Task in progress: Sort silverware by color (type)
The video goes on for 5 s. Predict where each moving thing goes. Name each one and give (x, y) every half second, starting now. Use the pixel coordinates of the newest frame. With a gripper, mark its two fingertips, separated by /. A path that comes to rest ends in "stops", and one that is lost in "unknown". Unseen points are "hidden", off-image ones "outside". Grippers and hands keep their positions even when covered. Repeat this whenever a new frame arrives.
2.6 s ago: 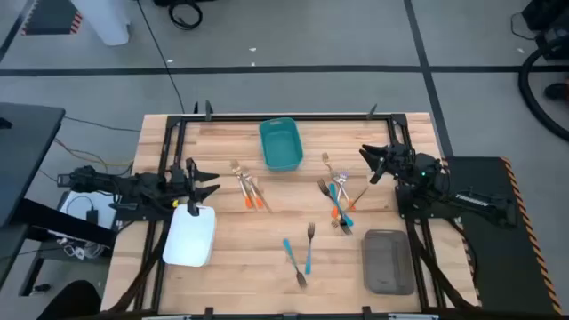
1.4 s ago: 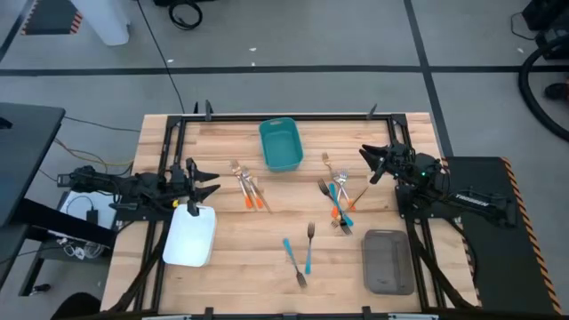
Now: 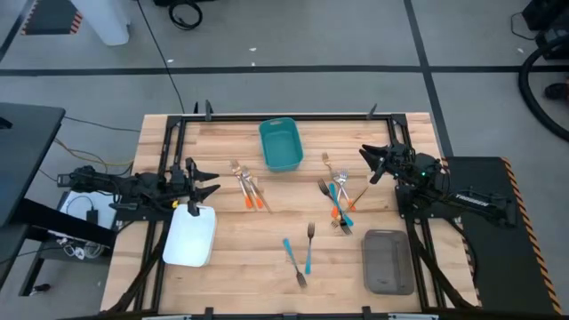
robot's left gripper: (219, 176)/(220, 186) (217, 173)/(218, 182) (214, 167)/(215, 176) (212, 164)/(214, 173) (208, 157)/(210, 165) (216, 159)/(219, 168) (225, 163)/(228, 172) stops
robot's right gripper: (360, 149)/(362, 145) (365, 141)/(368, 137) (370, 136)/(372, 133) (358, 147)/(360, 143) (347, 147)/(349, 142) (325, 151)/(328, 146) (304, 166)/(307, 160) (289, 196)/(291, 189) (291, 229)/(290, 222) (306, 249)/(301, 240) (314, 246)/(306, 238)

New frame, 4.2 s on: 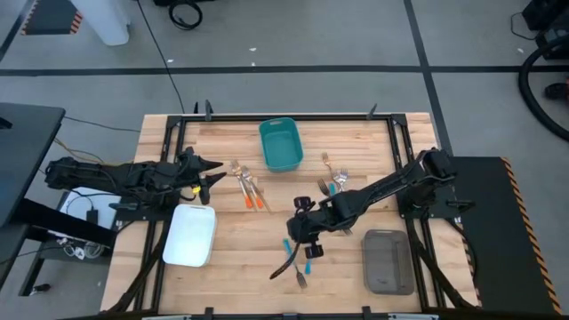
blue-handled fork: (309, 248) (309, 248) (309, 248) (309, 248) (309, 248) (309, 247) (305, 242) (298, 230) (296, 220) (302, 211) (321, 216)
robot's right gripper: (295, 238)/(293, 231) (314, 246)/(306, 236) (312, 244)/(305, 238) (316, 245)/(309, 242) (315, 245)/(311, 243) (313, 244)/(313, 244) (308, 238)/(307, 238) (298, 222)/(298, 222) (301, 213)/(300, 213) (307, 213)/(307, 212) (327, 219)/(327, 219)

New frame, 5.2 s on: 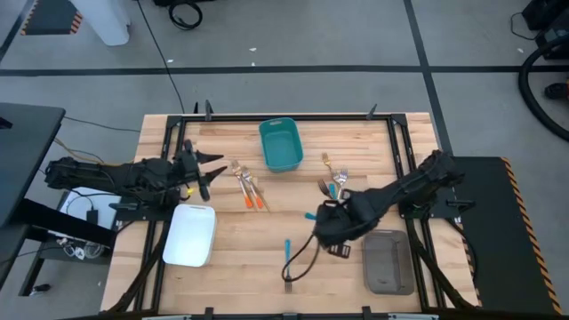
blue-handled fork: (333, 222) (365, 235) (380, 251) (385, 258) (385, 259) (384, 259) (384, 259) (384, 259) hidden (384, 259) (384, 259)
robot's left gripper: (224, 156)/(228, 166) (220, 145)/(225, 156) (214, 139)/(220, 150) (212, 137)/(218, 148) (212, 137)/(218, 148) (212, 137)/(219, 149) (212, 138)/(219, 149) (212, 138)/(219, 149) (214, 139)/(220, 150) (220, 145)/(225, 156) (224, 155)/(228, 165)
robot's right gripper: (339, 227)/(339, 226) (369, 243)/(369, 243) (386, 260)/(387, 260) (391, 265)/(391, 265) (389, 263)/(389, 263) (388, 263)/(389, 263) (388, 264)/(391, 263) (386, 265)/(392, 261) (383, 254)/(390, 248) (375, 242)/(381, 235) (365, 229)/(370, 222)

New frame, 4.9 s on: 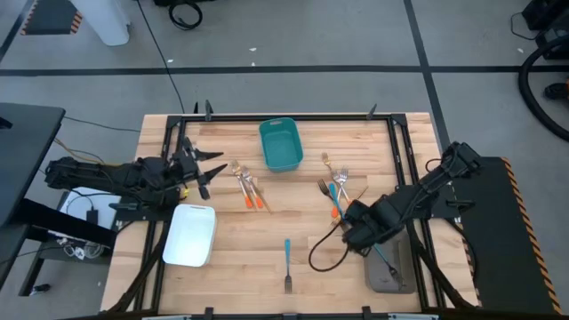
robot's left gripper: (224, 154)/(228, 164) (227, 164)/(229, 174) (229, 180)/(229, 190) (235, 193)/(235, 203) (235, 199)/(235, 210) (230, 204)/(231, 213) (231, 204)/(231, 214) (231, 201)/(232, 210) stops
robot's right gripper: (367, 232)/(372, 225) (359, 221)/(363, 214) (354, 214)/(357, 206) (346, 200)/(349, 193) (332, 191)/(335, 184) (330, 187)/(332, 179) (331, 183)/(334, 176) (331, 187)/(335, 181) (330, 200)/(332, 193) (343, 208)/(341, 201) (348, 211)/(345, 204)

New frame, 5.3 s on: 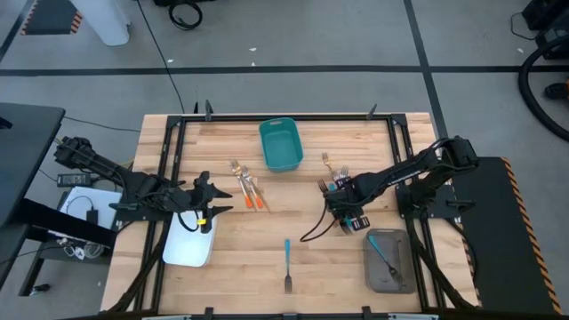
blue-handled fork: (340, 210) (339, 209) (338, 204) (338, 200) (339, 196) (344, 193) (344, 190) hidden hidden hidden (334, 179)
gold fork: (349, 207) (349, 207) hidden hidden hidden hidden hidden hidden hidden hidden (314, 162)
robot's right gripper: (349, 212)/(346, 206) (348, 211)/(347, 209) (342, 205)/(342, 204) (339, 203)/(338, 202) (348, 205)/(347, 204) (366, 206)/(366, 204) (377, 205)/(377, 204) (374, 195)/(374, 194) (359, 191)/(359, 189) (333, 191)/(333, 190) (312, 174)/(312, 173)

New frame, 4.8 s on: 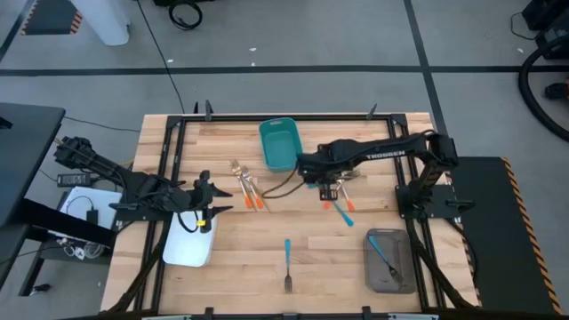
gold fork: hidden (310, 159) (300, 152) (290, 146) (282, 137) (283, 139) (284, 141) (287, 144) (290, 148) stops
teal plastic container: (281, 144) (281, 144) (281, 144) (281, 144) (281, 144) (281, 144) (281, 145) (284, 146) (288, 148) (292, 150) (294, 150)
robot's right gripper: (322, 178)/(322, 176) (301, 167)/(301, 166) (292, 153)/(293, 152) (280, 142)/(280, 141) (272, 127)/(273, 125) (272, 131)/(273, 129) (276, 136)/(277, 135) (283, 138)/(283, 138) (285, 142)/(286, 141) (285, 144)/(286, 144) (288, 148)/(289, 147)

